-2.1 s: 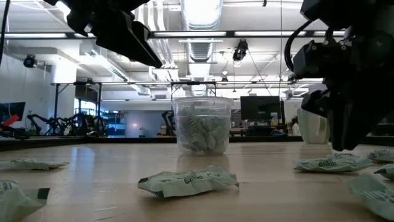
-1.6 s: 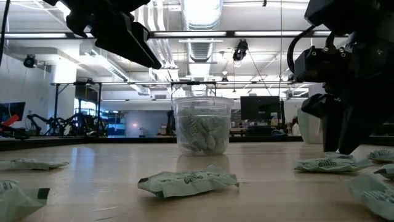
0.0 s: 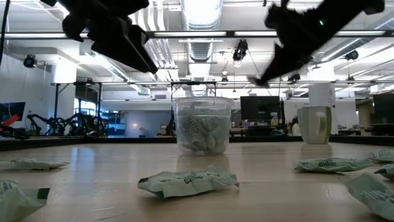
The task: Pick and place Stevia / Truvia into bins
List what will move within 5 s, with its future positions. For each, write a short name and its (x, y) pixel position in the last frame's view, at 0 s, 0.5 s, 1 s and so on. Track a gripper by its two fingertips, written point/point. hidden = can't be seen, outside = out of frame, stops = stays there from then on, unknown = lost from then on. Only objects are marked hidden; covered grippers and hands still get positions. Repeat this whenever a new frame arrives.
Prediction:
green sweetener packet: (257, 81) (214, 74) (208, 106) (207, 109) stops
green sweetener packet: (32, 165) (32, 165) (32, 165) (32, 165) (32, 165) (32, 165) (38, 164) (51, 161) (104, 133) (165, 96) (194, 85)
robot's left gripper: (155, 71)/(148, 71) (150, 76)/(143, 76) (148, 78)/(141, 78) (146, 80)/(138, 80) (90, 111)/(74, 103) (77, 137)/(52, 131) (60, 168)/(33, 169) (64, 165)/(53, 167) (115, 133)/(114, 133) (174, 94)/(174, 95) (198, 83)/(198, 83)
robot's right gripper: (258, 83)/(258, 83) (214, 76)/(214, 76) (210, 102)/(210, 102) (218, 98)/(217, 95) (259, 75)/(254, 74) (274, 72)/(270, 73) (275, 76)/(270, 76) (275, 77)/(271, 77) stops

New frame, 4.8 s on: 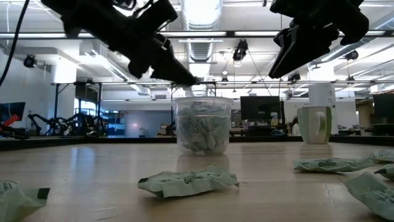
green sweetener packet: (192, 82) (197, 89) (202, 96) (204, 100) (204, 101) (204, 101) (204, 101) (204, 101) (204, 102) (204, 103) (204, 106)
green sweetener packet: (384, 156) (384, 156) (384, 156) (384, 156) (384, 156) (383, 158) (356, 148) (319, 134) (270, 117) (220, 101) (212, 103)
robot's left gripper: (192, 83)/(192, 83) (201, 82)/(201, 82) (210, 96)/(211, 97) (202, 92)/(204, 93) (177, 70)/(177, 68) (171, 65)/(170, 62) (171, 65)/(170, 62) (171, 65)/(170, 62) (168, 68)/(167, 66) (143, 77)/(144, 79) (141, 76)/(142, 77)
robot's right gripper: (275, 77)/(271, 77) (276, 80)/(273, 80) (277, 82)/(274, 82) (305, 92)/(300, 94) (365, 116)/(354, 120) (387, 161)/(375, 160) (368, 161)/(366, 161) (299, 118)/(299, 118) (223, 56)/(223, 56) (200, 91)/(200, 91) (196, 104)/(196, 104)

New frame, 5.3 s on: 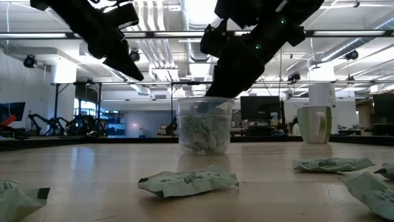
green sweetener packet: (16, 200) (16, 200) (16, 200) (16, 200) (16, 200) (16, 200) (25, 190) (47, 163) (161, 101) (191, 75) (199, 73)
robot's left gripper: (141, 76)/(142, 77) (141, 76)/(142, 78) (141, 76)/(141, 78) (134, 84)/(128, 80) (98, 74)/(62, 58) (76, 148)/(18, 140) (45, 191)/outside (17, 195)/(13, 196) (149, 112)/(148, 113) (180, 80)/(180, 80) (189, 81)/(189, 81)
robot's right gripper: (199, 111)/(199, 111) (197, 106)/(197, 106) (204, 83)/(202, 87) (257, 92)/(254, 92) (282, 98)/(278, 98) (280, 94)/(277, 94) (280, 94)/(277, 94) (278, 93)/(276, 93) stops

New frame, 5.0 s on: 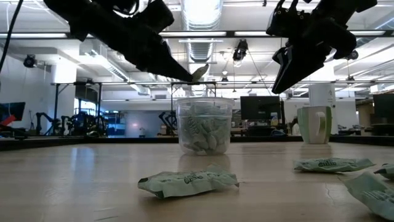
green sweetener packet: (199, 73) (209, 87) (211, 98) (210, 105) stops
green sweetener packet: (333, 165) (333, 165) (333, 165) (333, 165) (333, 165) (333, 165) (333, 165) (330, 163) (325, 160) (314, 145) (266, 89)
robot's left gripper: (189, 81)/(189, 81) (201, 95)/(201, 95) (201, 94)/(201, 95) (182, 82)/(180, 83) (159, 77)/(154, 78) (156, 83)/(150, 84) (149, 89)/(143, 91) stops
robot's right gripper: (276, 92)/(274, 93) (275, 92)/(272, 92) (275, 93)/(273, 93) (281, 95)/(279, 96) (315, 114)/(309, 118) (350, 131)/(341, 135) (351, 128)/(331, 137) (363, 163)/(340, 167) (360, 173)/(344, 172) (357, 166)/(356, 166) (271, 84)/(271, 84)

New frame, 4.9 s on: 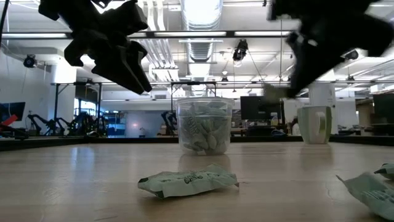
green sweetener packet: (279, 93) (214, 75) (212, 86) (211, 97) (208, 106) (202, 108) stops
robot's left gripper: (149, 89)/(142, 91) (149, 89)/(142, 92) (148, 90)/(142, 92) (148, 90)/(142, 92) (148, 90)/(141, 93) (148, 91)/(141, 93) (147, 91)/(141, 94) (144, 93)/(135, 93) (153, 79)/(143, 76) (153, 57)/(121, 39) (168, 116)/(135, 111)
robot's right gripper: (290, 98)/(290, 98) (225, 79)/(225, 79) (209, 81)/(209, 81) (208, 103)/(208, 103) (207, 117)/(207, 117) (204, 115)/(204, 115) (212, 103)/(210, 101) (250, 78)/(245, 78) (328, 96)/(317, 98) (348, 112)/(337, 113) (345, 111)/(337, 112)

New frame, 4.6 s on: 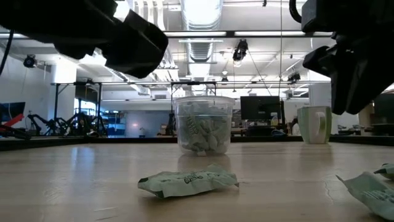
green sweetener packet: (188, 183) (188, 183) (188, 183) (188, 183) (193, 185) (195, 188) (175, 173) (142, 139) (189, 88) (204, 84) (202, 104)
robot's left gripper: (156, 59)/(122, 40) (168, 131)/(133, 130) (174, 162)/(135, 167) (179, 163)/(146, 171) (181, 159)/(147, 167) (189, 191)/(149, 208) (154, 193)/(142, 197) (131, 147)/(130, 147) (184, 71)/(184, 71) (199, 88)/(199, 88) (197, 89)/(194, 91)

